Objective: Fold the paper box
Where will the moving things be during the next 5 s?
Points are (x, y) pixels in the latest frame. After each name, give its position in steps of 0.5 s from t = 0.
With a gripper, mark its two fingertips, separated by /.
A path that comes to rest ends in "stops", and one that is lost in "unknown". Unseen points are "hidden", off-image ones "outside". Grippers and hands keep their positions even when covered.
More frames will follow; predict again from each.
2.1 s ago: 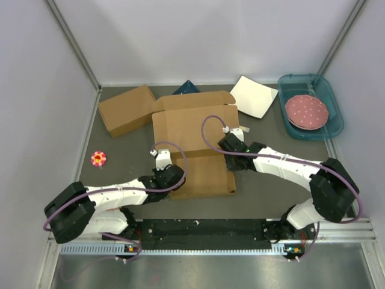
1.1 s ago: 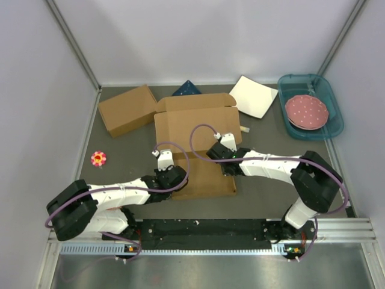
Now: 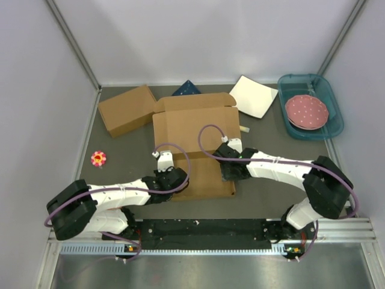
robot's right gripper: (228, 177)/(239, 176) (235, 181)/(235, 181) (235, 184)/(235, 184) (231, 182)/(242, 181) (235, 167)/(242, 167) (235, 165)/(235, 165) (235, 166)/(235, 166) (234, 166)/(242, 166) (236, 162)/(239, 161) stops

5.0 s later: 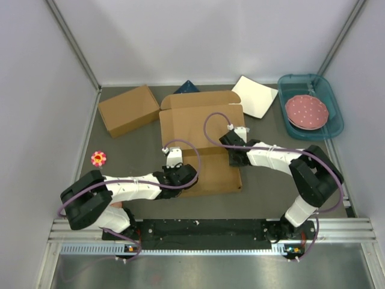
pink and yellow flower toy: (99, 158) (99, 158) (99, 158) (99, 158) (99, 158) hidden hidden (99, 158) (97, 157) hidden (129, 135)
robot's left gripper: (176, 174)/(176, 174) (176, 174)/(176, 174) (178, 174)/(178, 174) (170, 172)/(184, 171) (168, 160)/(187, 158) (127, 151)/(142, 142) (99, 149)/(108, 134) (92, 167)/(100, 153) (95, 167)/(100, 155) (98, 158)/(98, 158) (130, 142)/(130, 142)
robot's right gripper: (235, 162)/(240, 162) (237, 161)/(245, 161) (240, 169)/(240, 169) (234, 174)/(247, 173) (230, 157)/(245, 157) (234, 150)/(250, 148) (230, 158)/(244, 155) (227, 160)/(241, 157) (225, 163)/(237, 160) (222, 164)/(234, 162) (221, 161)/(233, 158)

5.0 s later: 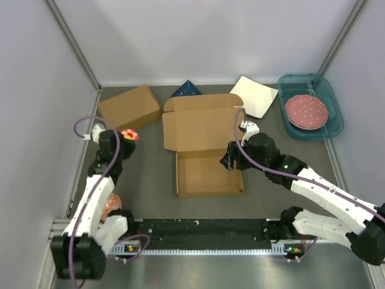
brown cardboard box with hinged lid: (206, 143) (206, 143) (206, 143) (206, 143) (206, 143) (206, 143) (206, 143) (204, 146) (210, 149) (211, 157) (209, 156)
pink and yellow flower toy: (129, 135) (177, 163) (196, 175) (197, 175) (197, 176) (197, 176) (197, 176) (196, 178) (200, 181) (200, 190) (198, 188)
robot's left gripper: (134, 142)/(134, 142) (195, 164)/(195, 164) (197, 167)/(207, 167) (143, 128)/(154, 122) (145, 128)/(156, 121) (149, 126)/(159, 119) (159, 128)/(165, 122) (166, 127)/(170, 125) (176, 128)/(177, 128) (178, 135)/(178, 135) (179, 138)/(179, 138)
robot's right gripper: (222, 160)/(234, 157) (230, 149)/(244, 146) (235, 149)/(250, 147) (248, 130)/(263, 133) (246, 109)/(263, 114) (238, 116)/(252, 119) (237, 117)/(244, 118) (235, 121)/(237, 121) (241, 127)/(241, 127) (242, 135)/(242, 135) (241, 141)/(248, 142)

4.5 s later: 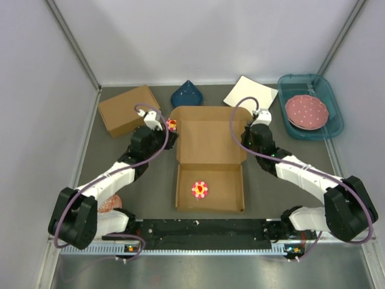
brown cardboard box with hinged lid: (211, 157) (209, 156) (208, 154) (207, 153) (209, 152) (211, 152) (213, 151) (212, 151) (214, 156) (213, 161) (215, 167)
pink and yellow flower toy: (200, 190) (198, 188) (196, 186) (196, 184) (200, 183) (203, 182) (204, 181) stops
robot's left gripper: (178, 134)/(178, 134) (179, 138)/(179, 138) (174, 132)/(174, 132) (170, 129)/(170, 129) (164, 126)/(173, 126) (162, 117)/(178, 120) (167, 135)/(181, 139) (179, 136)/(179, 136) (178, 143)/(178, 143) (180, 146)/(180, 146) (180, 152)/(180, 152)
robot's right gripper: (242, 135)/(242, 135) (241, 141)/(248, 142) (236, 126)/(250, 124) (236, 139)/(245, 138) (241, 136)/(241, 136) (246, 136)/(246, 136) (247, 136)/(247, 136) (247, 136)/(247, 136) (246, 138)/(246, 138) (247, 143)/(247, 143) (247, 150)/(247, 150)

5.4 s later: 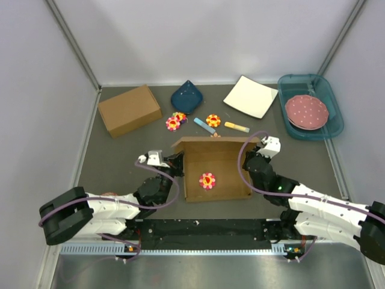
brown cardboard box with hinged lid: (217, 167) (219, 168) (220, 168) (222, 171) (225, 174) (225, 176) (226, 178) (227, 180) (227, 183) stops
pink and yellow flower toy: (208, 181) (210, 180) (212, 179) (213, 178) (215, 171) hidden hidden hidden hidden hidden hidden
robot's left gripper: (183, 151)/(183, 151) (186, 151)/(186, 151) (188, 151)/(188, 151) (190, 157)/(190, 157) (192, 165)/(192, 165) (192, 168)/(192, 168) (193, 170)/(193, 170) (192, 181)/(195, 182) (190, 199)/(193, 200) (189, 203)/(191, 205) (167, 180)/(176, 181)
robot's right gripper: (248, 152)/(248, 152) (249, 154)/(249, 154) (250, 156)/(250, 156) (252, 159)/(252, 159) (248, 164)/(259, 166) (257, 159)/(274, 162) (274, 144)/(289, 145) (226, 159)/(242, 155) (228, 171)/(243, 168) (228, 172)/(243, 169) (230, 174)/(243, 171)

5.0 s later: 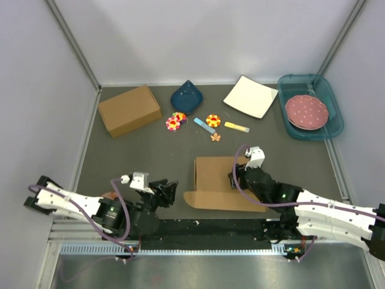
brown cardboard box with hinged lid: (227, 185) (227, 185) (227, 185) (229, 188) (232, 189) (232, 188) (225, 183) (216, 178) (206, 173) stops
robot's left gripper: (167, 179)/(176, 181) (187, 176)/(204, 182) (197, 183)/(209, 186) (198, 188)/(209, 190) (201, 192)/(210, 195) (193, 189)/(205, 191) (178, 178)/(189, 177) (162, 165)/(177, 161) (174, 166)/(182, 164) (166, 167)/(180, 164) (178, 172)/(184, 171)
robot's right gripper: (230, 174)/(243, 171) (229, 174)/(243, 171) (228, 174)/(243, 171) (228, 175)/(243, 172) (233, 175)/(251, 172) (247, 173)/(268, 176) (231, 167)/(247, 170) (218, 164)/(234, 165) (220, 163)/(237, 164) (228, 165)/(246, 165) (228, 173)/(242, 174)

